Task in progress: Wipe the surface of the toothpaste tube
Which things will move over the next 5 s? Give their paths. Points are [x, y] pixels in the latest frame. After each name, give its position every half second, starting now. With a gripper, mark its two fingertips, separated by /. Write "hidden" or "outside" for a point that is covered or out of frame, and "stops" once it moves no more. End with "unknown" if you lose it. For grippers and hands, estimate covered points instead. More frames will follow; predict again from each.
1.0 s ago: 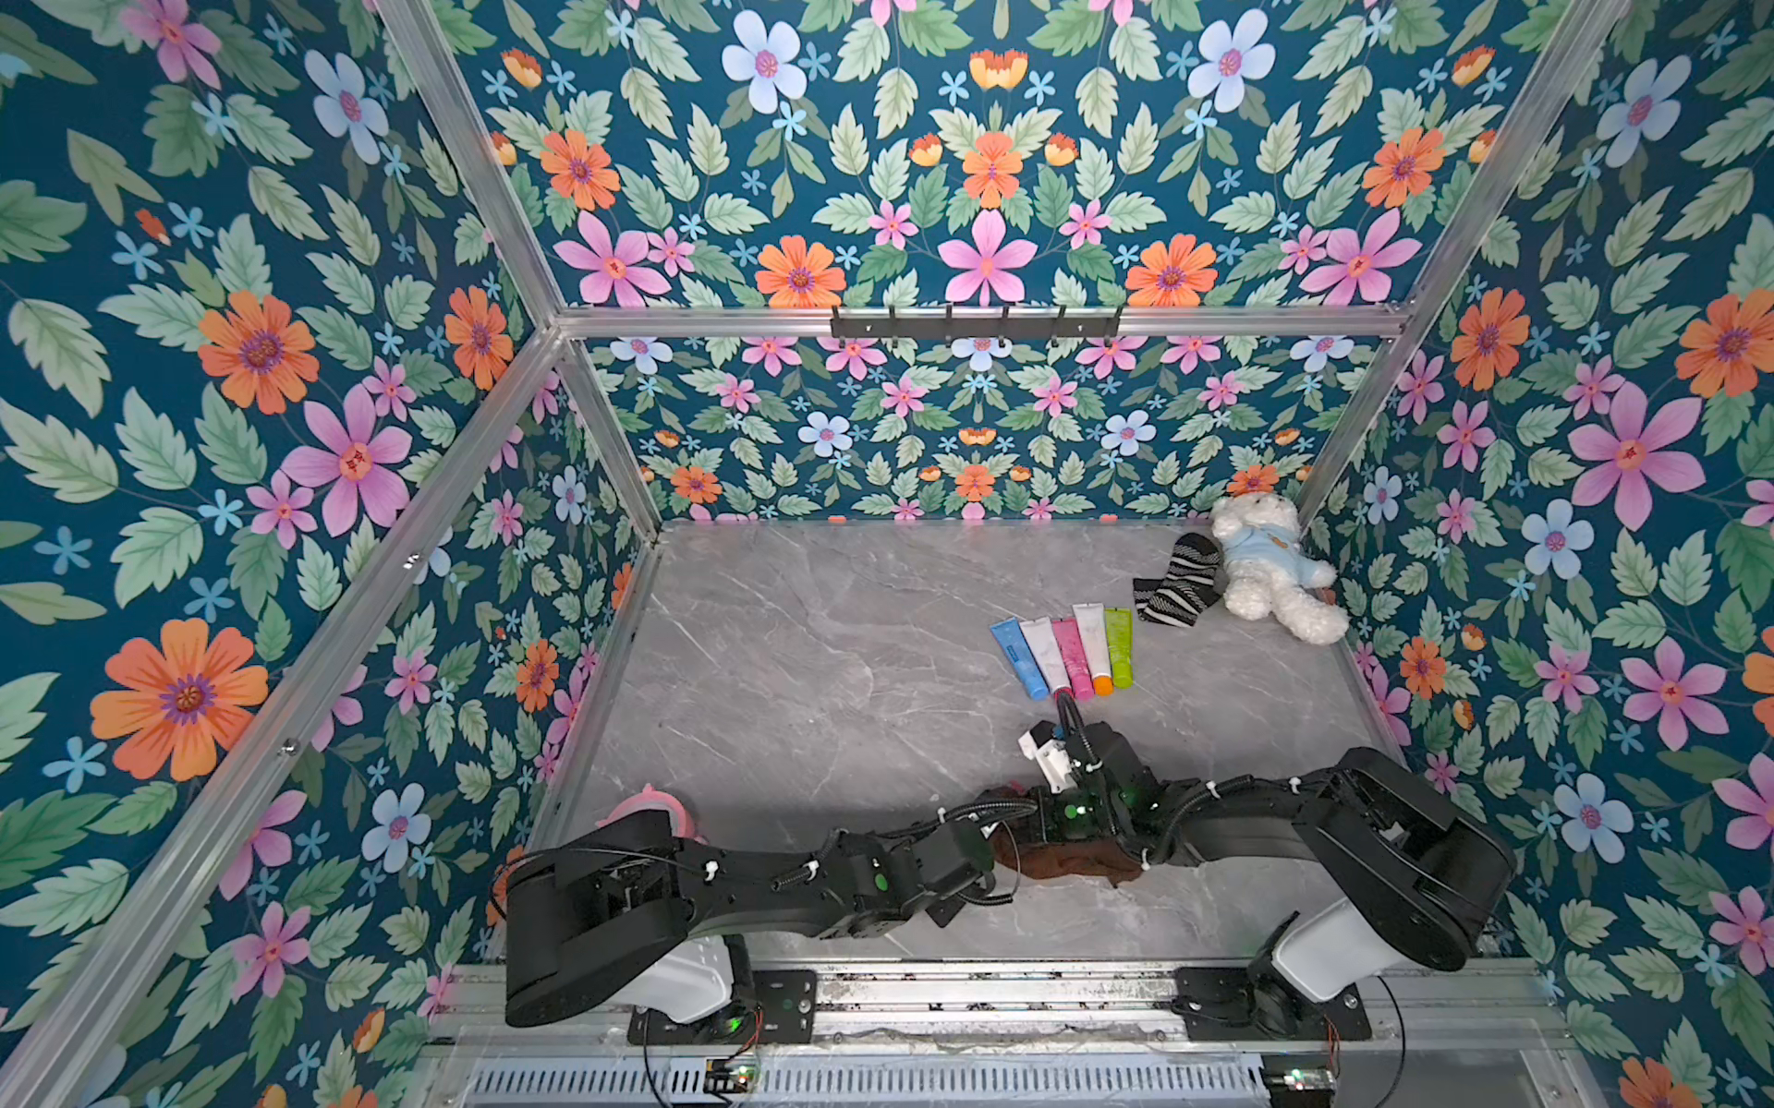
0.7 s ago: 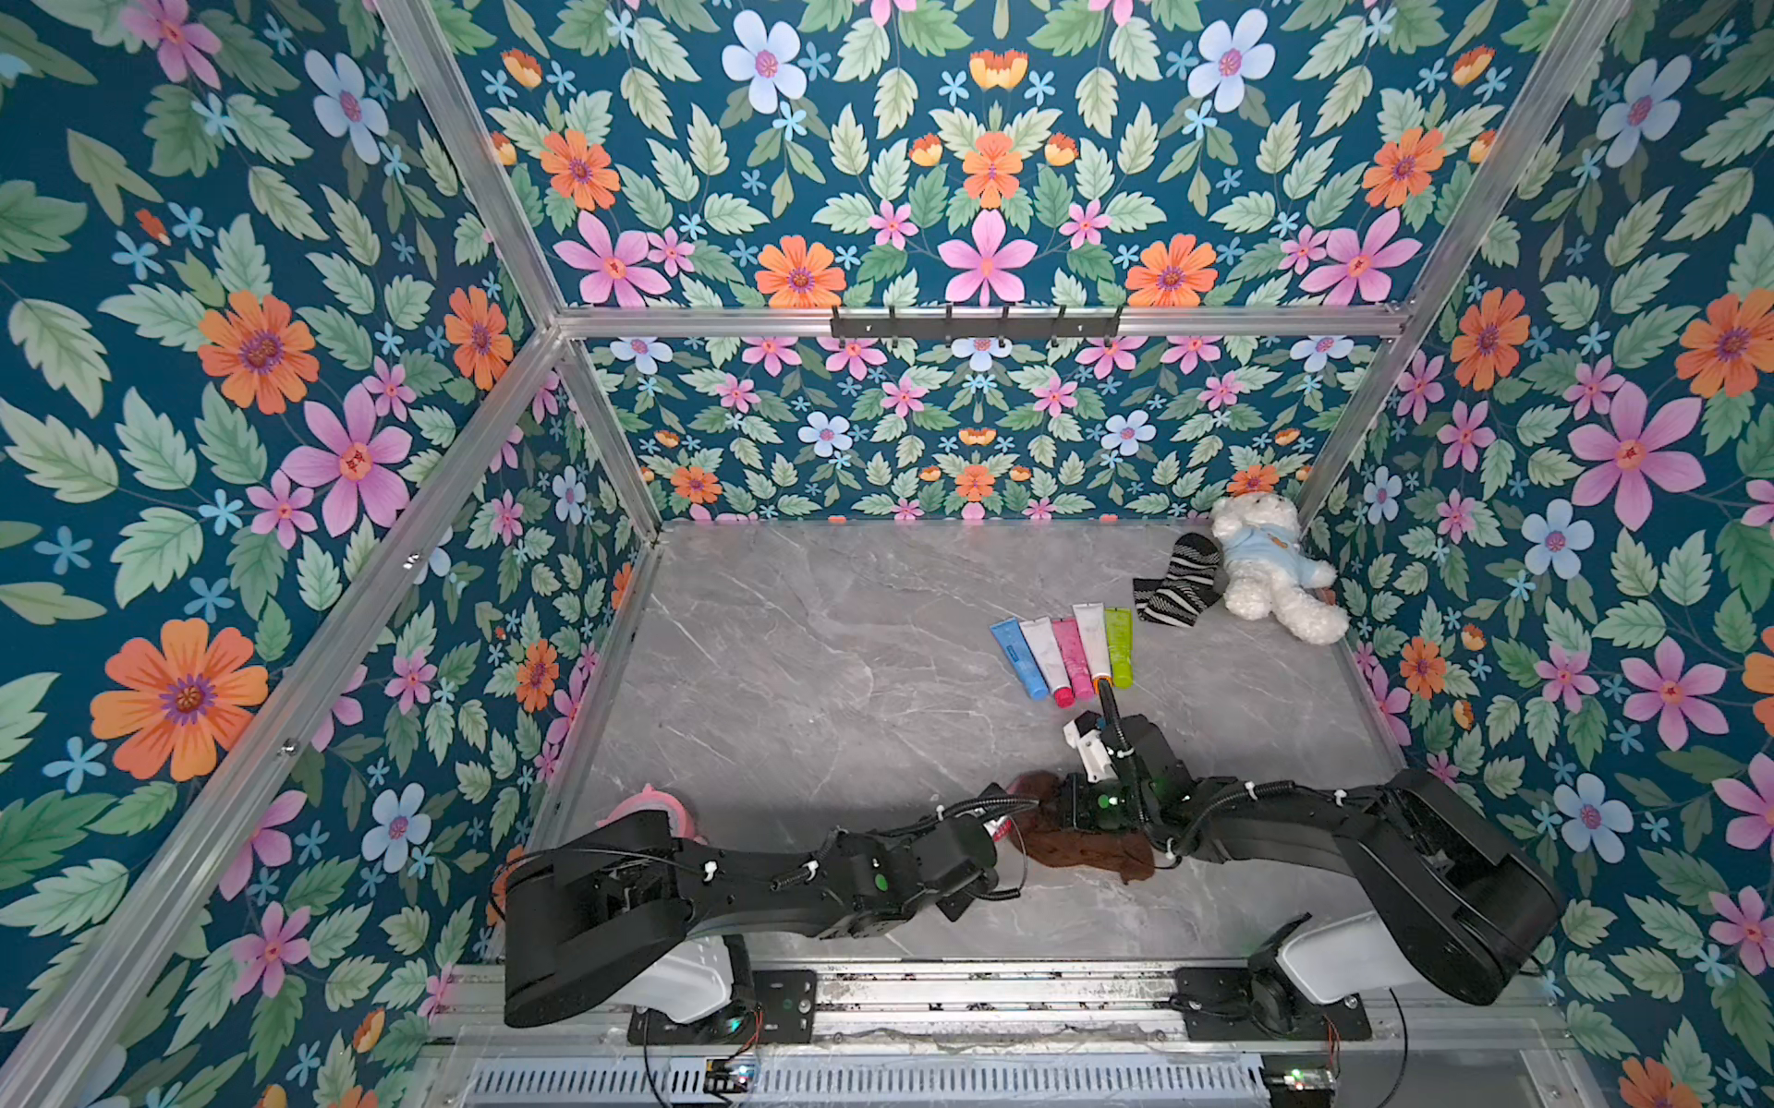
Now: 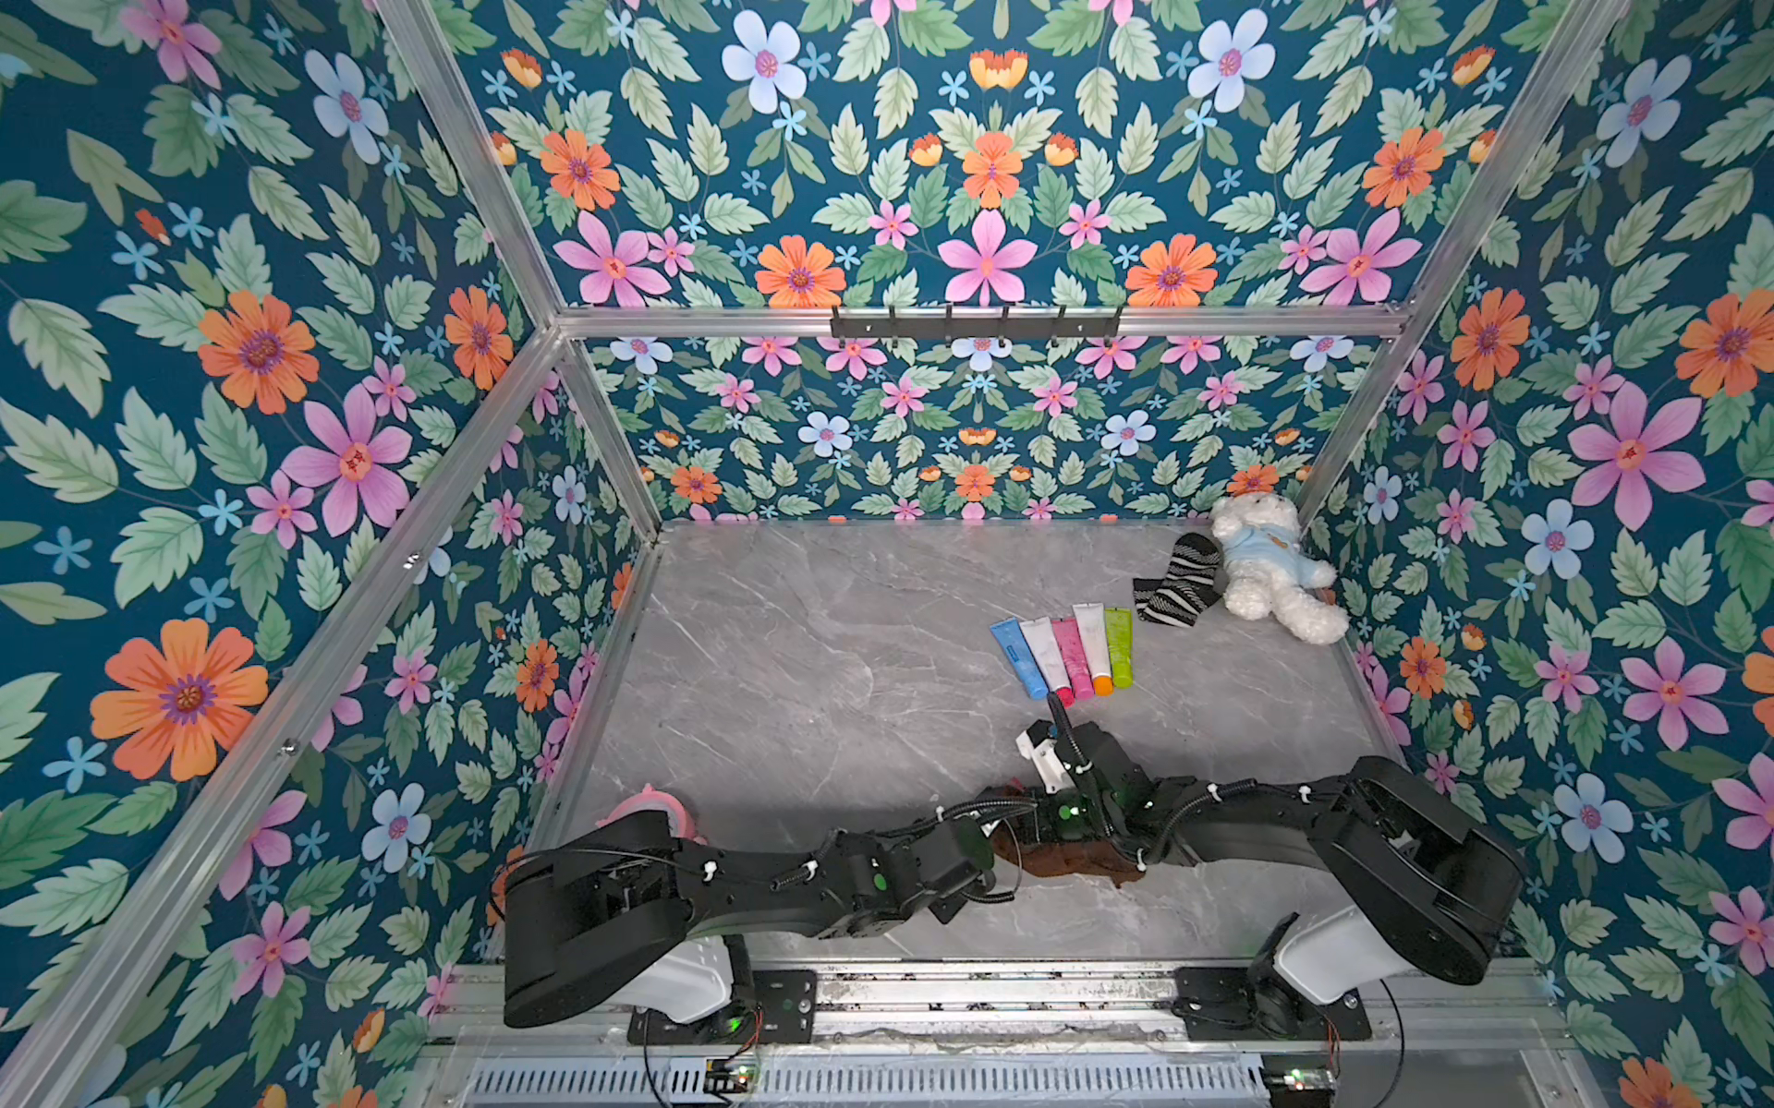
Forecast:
brown cloth: [1067, 834] [1072, 831] [1074, 830] [1077, 829] [1075, 830] [1066, 837] [1077, 837] [1073, 838] [1084, 839] [1103, 842] [1106, 840]
red-pink toothpaste tube: hidden [1017, 823] [1017, 824] [1017, 827] [1017, 828] hidden [1017, 834] [1015, 830] [986, 776] [966, 688] hidden
robot's left gripper: [958, 850]/[971, 864] [967, 845]/[980, 860] [961, 855]/[974, 870] [966, 850]/[979, 865] [973, 854]/[985, 869] [964, 860]/[976, 876] [973, 854]/[985, 869] [970, 853]/[982, 868] [946, 798]/[962, 807] [948, 718]/[965, 718] [971, 704]/[987, 700]
robot's right gripper: [1001, 818]/[1001, 818] [1029, 805]/[1029, 805] [990, 824]/[990, 824] [1017, 801]/[1017, 801] [1038, 803]/[1038, 803] [997, 824]/[997, 824] [1056, 806]/[1056, 806] [1003, 829]/[1003, 829] [1067, 816]/[1067, 816] [1104, 848]/[1104, 848] [1112, 852]/[1112, 852]

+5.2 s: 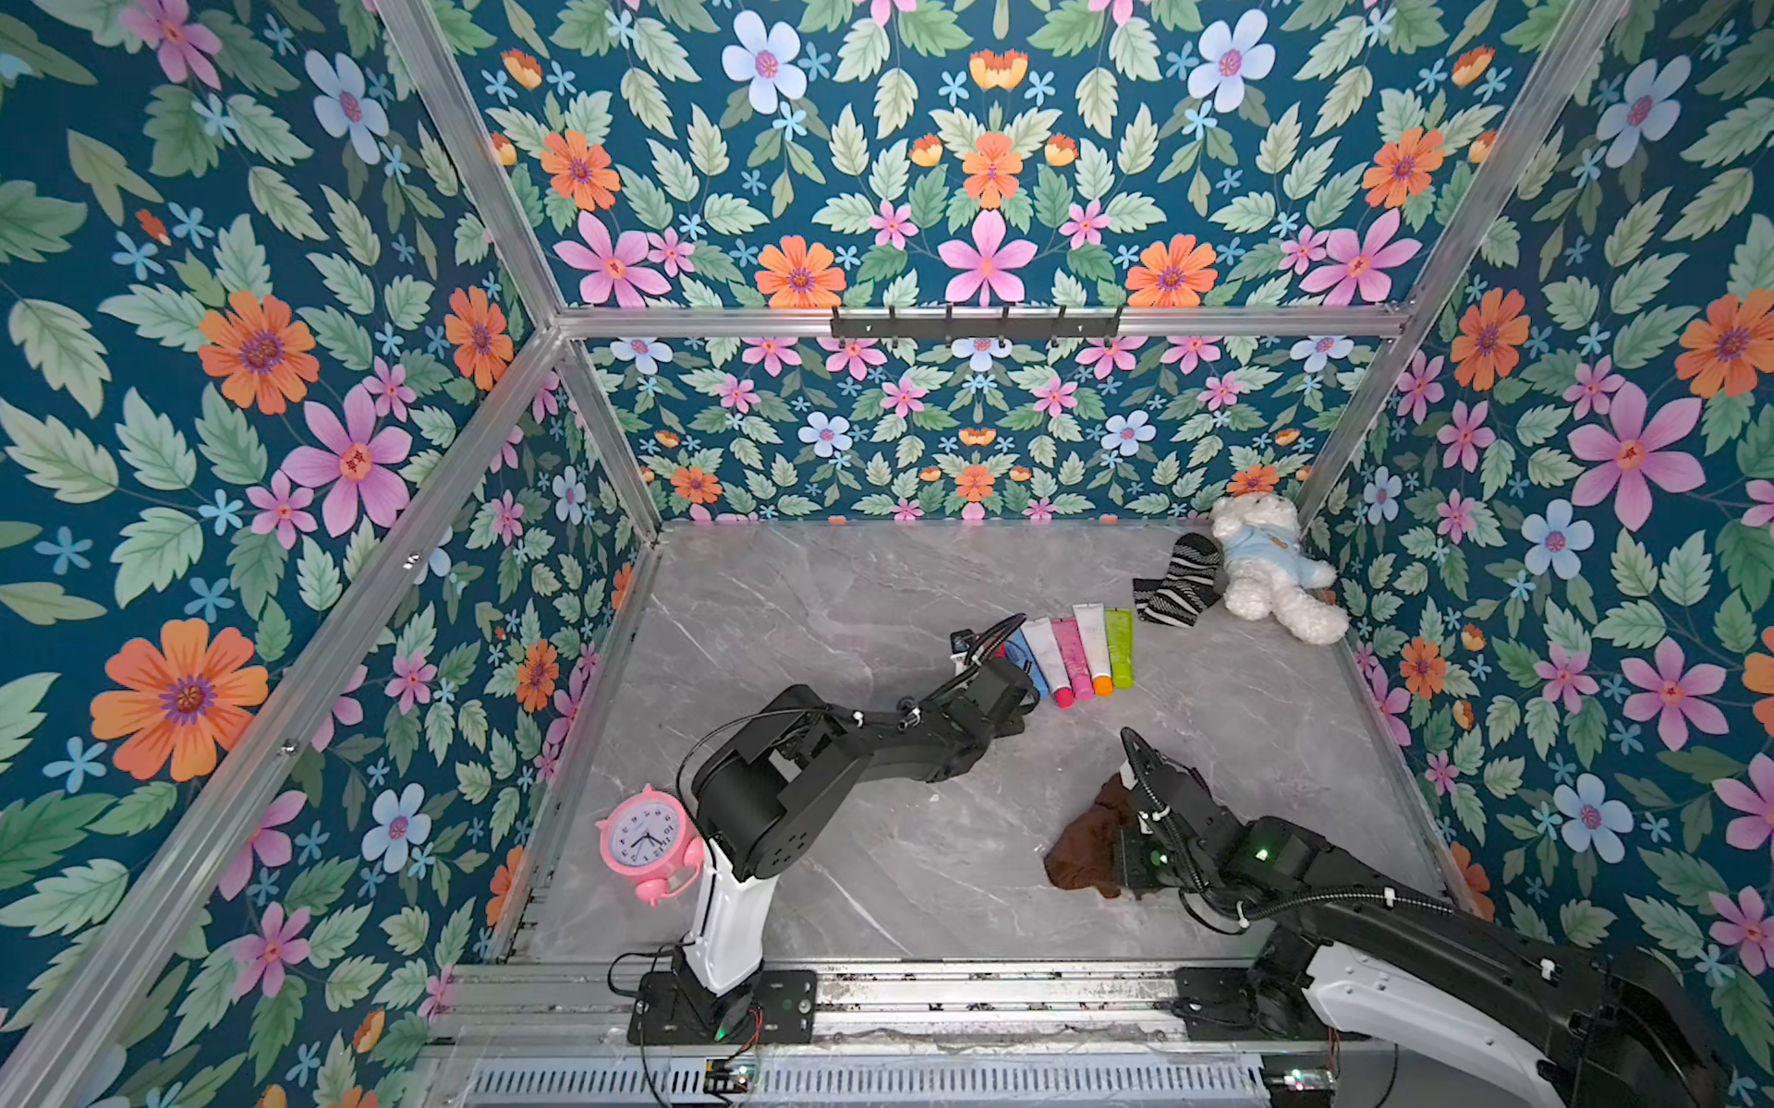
robot's left gripper: [986, 699]/[1002, 696] [978, 684]/[1019, 677] [943, 677]/[959, 675] [942, 688]/[957, 686] [953, 679]/[967, 677] [972, 670]/[984, 668] [965, 676]/[984, 674] [816, 639]/[858, 635] [680, 724]/[731, 710] [683, 697]/[751, 682] [706, 672]/[772, 666]
robot's right gripper: [1113, 851]/[1113, 851] [1122, 842]/[1122, 842] [1125, 825]/[1138, 824] [1122, 815]/[1184, 808] [1100, 810]/[1161, 809] [1108, 802]/[1173, 800] [1119, 790]/[1185, 789] [1193, 700]/[1263, 716] [1199, 699]/[1268, 711] [1188, 684]/[1254, 692] [1195, 670]/[1261, 681]

